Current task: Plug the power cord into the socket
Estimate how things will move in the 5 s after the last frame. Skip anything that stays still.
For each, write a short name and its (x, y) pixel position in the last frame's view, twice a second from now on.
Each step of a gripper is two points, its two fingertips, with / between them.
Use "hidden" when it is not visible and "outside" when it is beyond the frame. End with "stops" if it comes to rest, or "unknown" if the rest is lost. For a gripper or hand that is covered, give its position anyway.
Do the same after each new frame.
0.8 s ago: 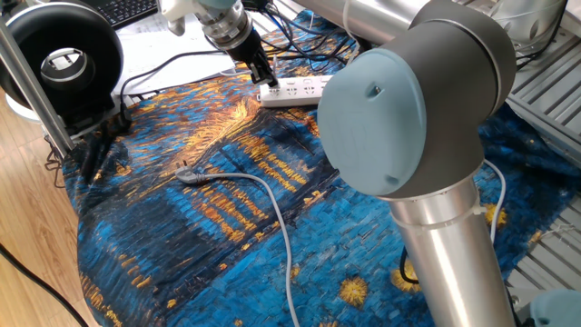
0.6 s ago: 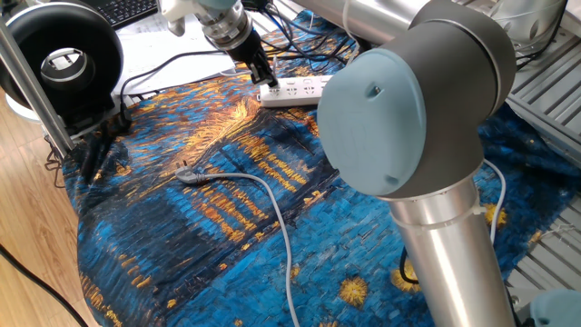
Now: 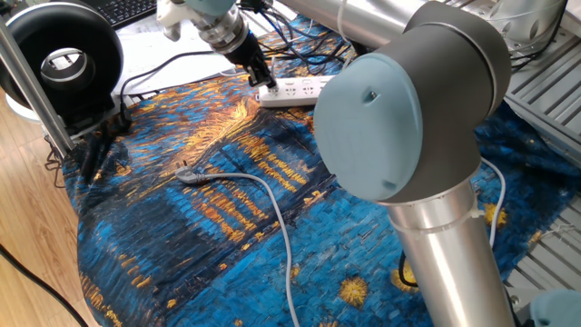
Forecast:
white power strip: (301, 91) (301, 92) (297, 94) (296, 94) (293, 95) stops
small white plug: (273, 86) (272, 88) (268, 89) (267, 90) (263, 90) stops
gripper: (271, 84)/(271, 81) (268, 88)/(268, 84) (260, 91)/(259, 88) (258, 93)/(258, 90) (260, 94)/(260, 91) (256, 88)/(254, 81) (258, 79)/(253, 60) (236, 52)/(235, 48) (244, 50)/(244, 50) (253, 48)/(254, 48) (262, 52)/(262, 51)

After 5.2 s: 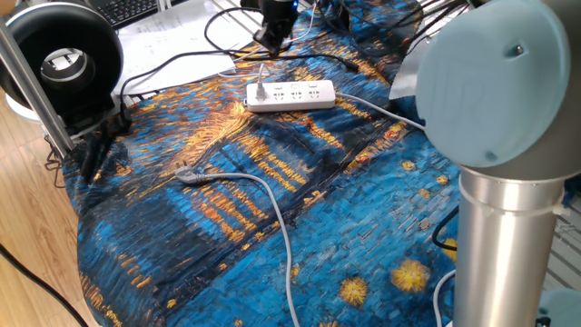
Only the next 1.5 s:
gripper: (271, 57)/(271, 57) (290, 60)/(291, 60) stops

